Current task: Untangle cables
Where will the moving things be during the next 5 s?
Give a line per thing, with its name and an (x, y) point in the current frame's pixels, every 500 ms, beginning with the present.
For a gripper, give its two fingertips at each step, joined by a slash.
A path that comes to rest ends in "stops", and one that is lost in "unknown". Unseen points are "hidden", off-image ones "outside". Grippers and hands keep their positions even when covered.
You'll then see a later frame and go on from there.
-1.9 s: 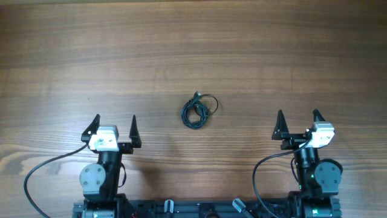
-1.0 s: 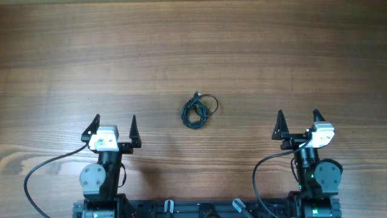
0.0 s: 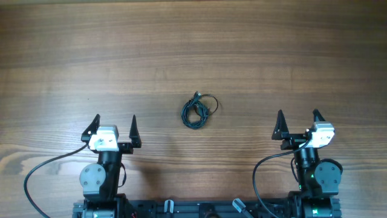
robot's left gripper: (99, 115)/(133, 116) (99, 115)/(133, 116) (99, 115)/(133, 116) (108, 115)/(138, 117) (119, 112)/(146, 110) (163, 107)/(187, 106) (168, 115)/(192, 112) (171, 112)/(188, 110) (178, 112)/(193, 111) (183, 113)/(183, 113) (162, 95)/(182, 112)

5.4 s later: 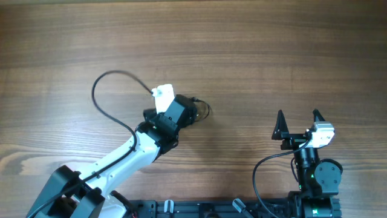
black coiled cable bundle: (189, 111) (189, 111) (189, 111) (190, 118) (190, 124) (190, 128) (189, 127) (183, 126) (177, 120) (182, 124) (190, 131)
robot's left gripper: (156, 111)/(185, 105) (167, 130)/(185, 114) (167, 127)/(181, 117) (172, 120)/(175, 119) (172, 118)/(173, 118) (154, 128)/(182, 125) (168, 137)/(183, 126) (164, 134)/(164, 134) (160, 114)/(160, 114) (167, 120)/(168, 120) (177, 125)/(177, 125)
robot's right gripper: (280, 111)/(313, 110) (280, 111)/(313, 110) (280, 111)/(313, 110) (280, 111)/(313, 110) (280, 111)/(313, 110) (280, 111)/(313, 110) (280, 111)/(313, 110) (280, 111)/(313, 110) (280, 111)/(313, 110) (268, 115)/(284, 114) (251, 129)/(263, 126)

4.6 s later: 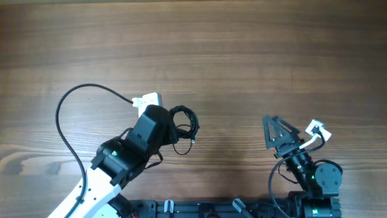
black coiled cable bundle: (184, 125) (191, 133) (196, 125) (195, 121) (191, 118) (187, 115) (187, 116) (190, 117) (194, 117) (202, 120) (209, 117)
robot's left gripper: (169, 121)/(169, 121) (178, 126)/(178, 126) (183, 119)/(183, 119) (185, 113)/(186, 113) (177, 109)/(177, 108) (173, 111)/(173, 111) (173, 112)/(173, 112) (177, 113)/(177, 113) (181, 116)/(182, 116) (194, 121)/(194, 121) (204, 122)/(204, 122)
robot's right gripper: (264, 118)/(272, 118) (250, 131)/(263, 130) (242, 144)/(249, 140) (240, 142)/(247, 141) (234, 122)/(245, 120) (200, 133)/(205, 129) (195, 130)/(198, 130) (196, 128)/(197, 129) (196, 125)/(196, 125) (201, 119)/(201, 119) (205, 114)/(206, 115)

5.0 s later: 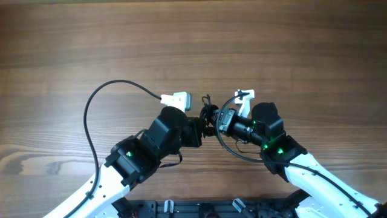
black coiled cable bundle: (209, 117) (201, 119) (198, 116) (206, 129) (209, 128) (210, 113) (212, 107) (214, 106) (213, 107) (206, 110) (161, 119)
robot's left gripper: (204, 122)/(204, 122) (193, 119)/(194, 119) (183, 109)/(183, 109) (199, 129)/(199, 129) (198, 127)/(202, 130) (187, 121)/(199, 120) (202, 122)/(211, 119) (203, 117)/(207, 116) (203, 115)/(203, 115) (192, 111)/(192, 111) (171, 107)/(172, 106)
robot's right gripper: (205, 114)/(206, 115) (200, 114)/(210, 119) (215, 111)/(227, 110) (210, 128)/(217, 120) (211, 127)/(212, 126) (216, 112)/(216, 112) (219, 107)/(219, 108) (218, 109)/(218, 109) (216, 111)/(217, 112) (211, 115)/(217, 120) (206, 117)/(212, 121)

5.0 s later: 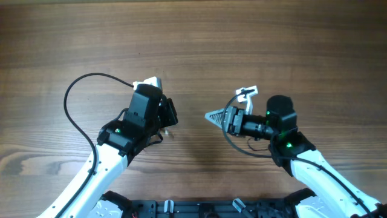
black coiled cable bundle: (161, 119) (145, 128) (147, 131) (148, 133) (147, 133) (149, 126) (160, 94) (171, 98) (180, 101) (182, 102) (184, 105)
robot's left gripper: (171, 107)/(172, 106) (124, 136)/(140, 116) (132, 141)/(139, 129) (129, 155)/(138, 142) (133, 153)/(139, 143) (139, 141)/(139, 141) (152, 104)/(152, 103) (167, 103)/(167, 103) (171, 106)/(171, 106) (176, 108)/(176, 108) (174, 108)/(174, 108)
robot's right gripper: (206, 117)/(212, 121) (204, 118)/(214, 125) (205, 120)/(217, 127) (205, 120)/(218, 126) (206, 120)/(219, 127) (206, 121)/(218, 126) (201, 129)/(209, 127) (190, 131)/(200, 123) (185, 128)/(194, 121) (186, 127)/(186, 127) (182, 126)/(183, 126)

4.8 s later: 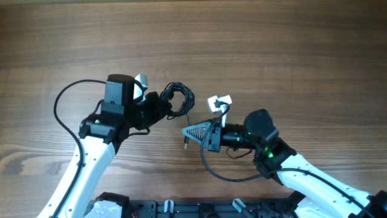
black coiled cable bundle: (178, 102) (193, 110) (193, 115) (193, 117) (191, 114) (190, 111) (187, 107) (185, 107) (186, 108) (186, 107) (183, 104)
robot's left gripper: (170, 106)/(170, 106) (184, 114)/(184, 114) (185, 119)/(185, 119) (185, 120)/(185, 120) (190, 113)/(190, 113) (190, 109)/(190, 109) (180, 103)/(180, 103) (175, 108)/(175, 107) (180, 109)/(180, 109) (176, 107)/(176, 107) (173, 105)/(173, 105)
robot's right gripper: (183, 131)/(183, 130) (186, 116)/(186, 116) (196, 109)/(196, 109) (198, 105)/(198, 105) (197, 108)/(197, 108) (192, 110)/(200, 113) (197, 111)/(210, 115) (185, 124)/(200, 125) (204, 130)/(221, 142) (198, 118)/(215, 130) (187, 116)/(206, 122)

